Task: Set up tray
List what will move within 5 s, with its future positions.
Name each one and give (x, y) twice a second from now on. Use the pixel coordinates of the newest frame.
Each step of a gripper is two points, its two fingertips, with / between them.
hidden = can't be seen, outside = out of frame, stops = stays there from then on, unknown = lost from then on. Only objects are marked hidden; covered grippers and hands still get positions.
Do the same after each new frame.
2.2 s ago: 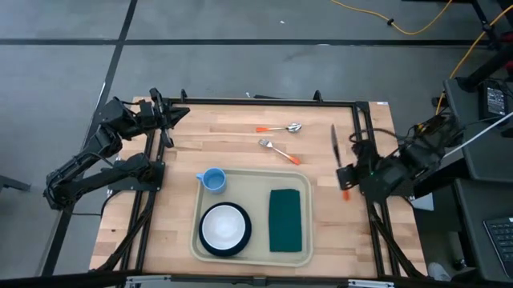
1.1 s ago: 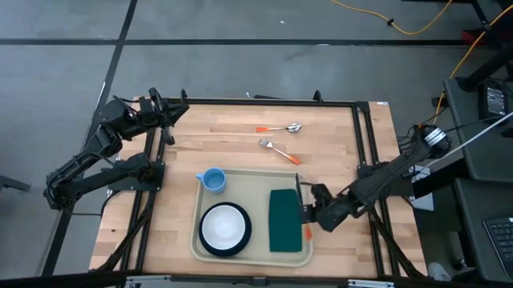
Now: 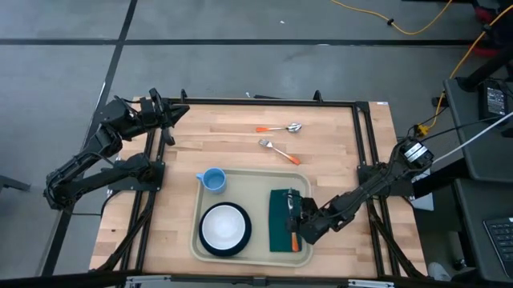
robot's right gripper: (291, 229)/(293, 229) (292, 228)/(294, 228) (296, 231)/(297, 231) (294, 229)/(296, 229) (294, 230)/(296, 231) (294, 230)/(296, 230) (294, 230)/(296, 231) (292, 231)/(297, 231) (271, 211)/(273, 211) (281, 165)/(281, 165) (291, 128)/(291, 127)

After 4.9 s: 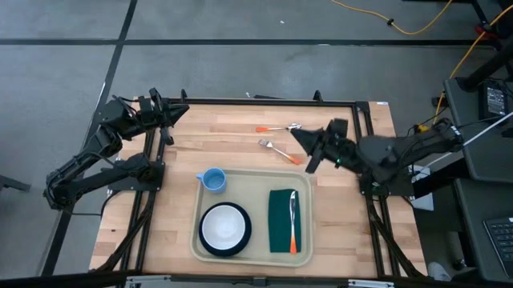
robot's right gripper: (291, 131)/(291, 130) (288, 127)/(288, 127) (286, 146)/(288, 143) (282, 147)/(288, 140) (278, 153)/(282, 146) (275, 148)/(279, 141) (275, 149)/(280, 141) (278, 154)/(285, 145) stops

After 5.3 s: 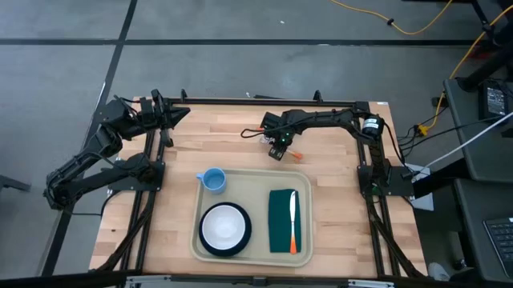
orange-handled fork: (281, 148) (281, 147) (266, 138) (252, 133) (251, 133) (265, 124) (284, 107) (316, 86) (337, 80) (313, 101) (285, 130)
robot's left gripper: (191, 109)/(191, 110) (191, 109)/(191, 109) (191, 110)/(191, 110) (191, 111)/(191, 111) (191, 111)/(191, 111) (191, 111)/(191, 111) (191, 111)/(191, 111) (191, 110)/(191, 110) (191, 110)/(191, 110) (191, 110)/(191, 110) (203, 118)/(203, 118)
robot's right gripper: (278, 152)/(280, 149) (278, 151)/(278, 150) (263, 141)/(263, 140) (252, 131)/(252, 130) (245, 139)/(246, 138) (262, 125)/(263, 124) (278, 116)/(279, 115) (309, 89)/(309, 88) (350, 72)/(351, 71) (305, 98)/(305, 97) (278, 130)/(278, 129)

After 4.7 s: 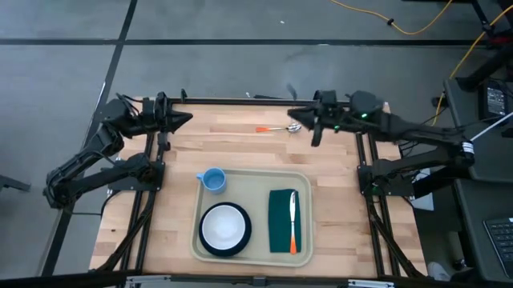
orange-handled fork: (294, 113) (278, 141) (271, 159) (267, 168) (267, 173) (269, 181) (273, 189) stops
robot's left gripper: (193, 115)/(193, 115) (211, 119)/(211, 119) (219, 119)/(219, 119) (229, 128)/(228, 131) (240, 127)/(237, 138) (252, 143)/(247, 154) (251, 153)/(244, 163) (252, 155)/(245, 165) (258, 161)/(251, 171) (260, 158)/(254, 168) (262, 161)/(256, 170)
robot's right gripper: (288, 111)/(288, 110) (275, 139)/(275, 139) (267, 160)/(268, 160) (264, 169)/(264, 168) (264, 170)/(264, 170) (265, 179)/(265, 179) (268, 187)/(267, 187) stops

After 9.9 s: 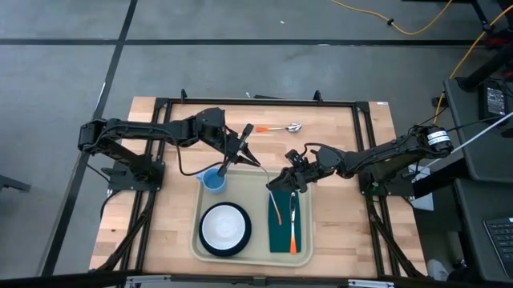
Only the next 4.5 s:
orange-handled fork: (271, 194) (271, 194) (270, 193) (267, 191) (267, 189) (273, 195) (279, 205) (281, 213) (283, 218) (285, 221)
robot's left gripper: (260, 166)/(260, 166) (260, 166)/(260, 166) (259, 165)/(259, 166) (259, 166)/(259, 166) (257, 163)/(257, 163) (266, 168)/(266, 168) (281, 177)/(280, 177) (280, 185)/(280, 185) (283, 192)/(283, 192) (285, 194)/(285, 194)
robot's right gripper: (268, 189)/(266, 187) (268, 189)/(266, 187) (269, 192)/(267, 190) (270, 189)/(268, 186) (294, 187)/(283, 180) (321, 177)/(305, 167) (313, 178)/(300, 168) stops

